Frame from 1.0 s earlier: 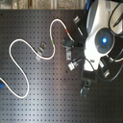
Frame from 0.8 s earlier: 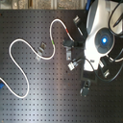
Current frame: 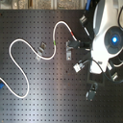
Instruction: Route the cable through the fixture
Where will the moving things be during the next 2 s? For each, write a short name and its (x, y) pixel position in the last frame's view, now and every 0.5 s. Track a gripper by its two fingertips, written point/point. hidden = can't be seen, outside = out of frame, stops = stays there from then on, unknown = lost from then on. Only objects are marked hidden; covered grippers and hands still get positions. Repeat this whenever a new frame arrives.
robot's right gripper: (92, 52)/(92, 50) (92, 55)/(92, 54) (92, 55)/(91, 54) (91, 58)/(91, 56) (90, 57)/(90, 56)

